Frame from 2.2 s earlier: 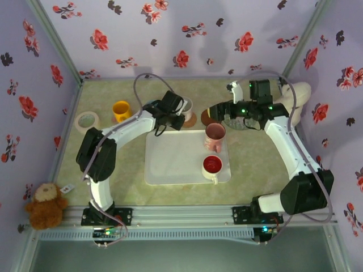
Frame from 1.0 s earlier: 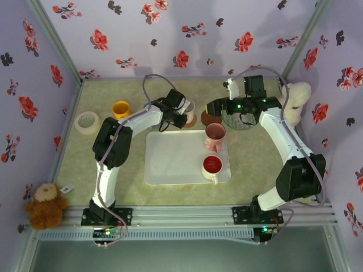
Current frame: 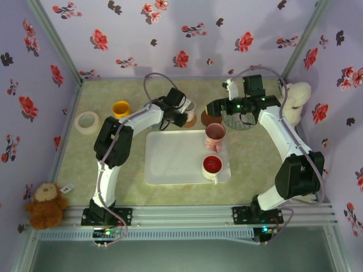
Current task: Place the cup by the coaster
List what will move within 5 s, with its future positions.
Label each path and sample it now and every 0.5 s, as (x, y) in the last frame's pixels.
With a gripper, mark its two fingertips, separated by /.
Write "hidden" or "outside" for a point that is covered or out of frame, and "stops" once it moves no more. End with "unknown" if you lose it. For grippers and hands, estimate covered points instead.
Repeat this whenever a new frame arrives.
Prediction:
robot's left gripper: (181, 119)/(183, 120) (179, 119)/(184, 121) (177, 117)/(186, 122) (174, 115)/(186, 121) (170, 111)/(186, 119) (166, 105)/(184, 114) (164, 121)/(180, 132) (162, 137)/(176, 149) (164, 136)/(178, 148) (170, 138)/(183, 150) (172, 139)/(184, 150)
robot's right gripper: (207, 109)/(221, 106) (207, 109)/(221, 106) (207, 110)/(221, 106) (207, 110)/(221, 107) (208, 111)/(223, 108) (214, 112)/(232, 110) (217, 130)/(235, 127) (216, 143)/(232, 143) (212, 146)/(226, 145) (212, 149)/(222, 148) (215, 148)/(221, 148)

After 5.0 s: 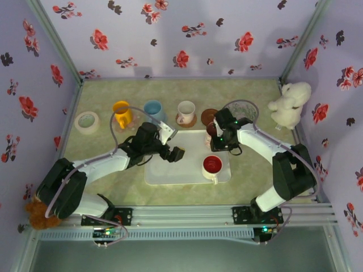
dark pink patterned mug: (215, 136) (216, 135) (217, 133) (217, 119) (218, 110) (214, 110) stops
robot's left gripper: (172, 139)/(184, 150) (172, 138)/(185, 150) (173, 136)/(186, 147) (174, 132)/(187, 145) (176, 129)/(189, 142) (176, 127)/(188, 140) (176, 127)/(188, 140) (176, 127)/(188, 140) (177, 128)/(188, 140) (177, 126)/(188, 139) (174, 128)/(185, 142)
robot's right gripper: (215, 148)/(221, 148) (217, 146)/(221, 145) (219, 143)/(223, 143) (219, 130)/(223, 129) (220, 121)/(223, 121) (216, 120)/(220, 119) (216, 120)/(219, 119) (214, 118)/(220, 118) (213, 117)/(222, 116) (213, 114)/(229, 112) (219, 124)/(240, 122)

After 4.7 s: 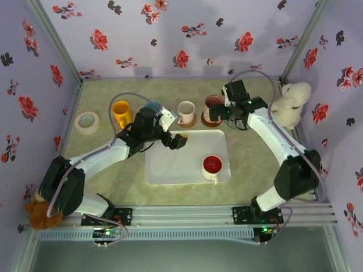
white mug with red interior: (212, 168) (212, 168) (212, 168) (212, 168) (212, 168) (212, 168) (211, 167) (210, 165) (210, 164) (211, 162) (215, 147)
robot's left gripper: (176, 123)/(188, 137) (173, 136)/(184, 151) (174, 151)/(183, 168) (172, 151)/(182, 169) (169, 152)/(180, 170) (168, 151)/(180, 168) (170, 151)/(182, 168) (171, 153)/(183, 170) (173, 151)/(184, 168) (173, 150)/(184, 167) (175, 144)/(187, 162)
robot's right gripper: (215, 114)/(234, 113) (219, 137)/(240, 135) (217, 164)/(237, 162) (213, 175)/(233, 173) (211, 179)/(226, 178) (209, 180)/(220, 178) (209, 179)/(217, 178) (210, 176)/(216, 174) (212, 175)/(215, 174) (214, 173)/(217, 172) (218, 160)/(221, 159)

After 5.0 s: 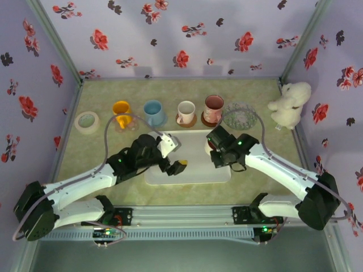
white mug with red interior: (215, 147) (232, 131) (242, 119) (241, 111) stops
robot's left gripper: (175, 144)/(187, 162) (181, 135)/(193, 152) (184, 129)/(196, 146) (186, 122)/(199, 137) (186, 121)/(199, 135) (186, 121)/(198, 135) (186, 121)/(198, 134) (187, 120)/(199, 134) (188, 120)/(199, 134) (187, 121)/(199, 135) (180, 110)/(193, 126)
robot's right gripper: (218, 160)/(221, 159) (232, 144)/(235, 144) (240, 132)/(243, 132) (237, 120)/(240, 121) (238, 120)/(240, 121) (238, 119)/(241, 120) (238, 120)/(241, 120) (239, 123)/(242, 123) (237, 122)/(244, 124) (236, 117)/(248, 119) (236, 113)/(256, 117)

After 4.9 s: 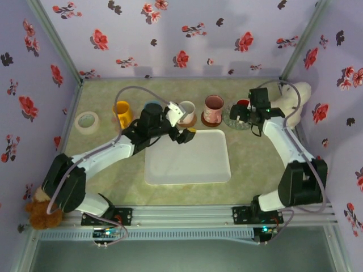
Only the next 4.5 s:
robot's left gripper: (183, 114)/(195, 129) (149, 99)/(170, 112) (102, 121)/(126, 123) (90, 140)/(113, 136) (90, 142)/(111, 137) (90, 139)/(111, 134) (91, 133)/(111, 128) (94, 129)/(114, 125) stops
robot's right gripper: (235, 114)/(255, 118) (239, 112)/(259, 116) (257, 121)/(277, 129) (268, 132)/(286, 145) (264, 137)/(282, 149) (262, 130)/(280, 140) (256, 125)/(274, 134) (249, 122)/(268, 128) stops

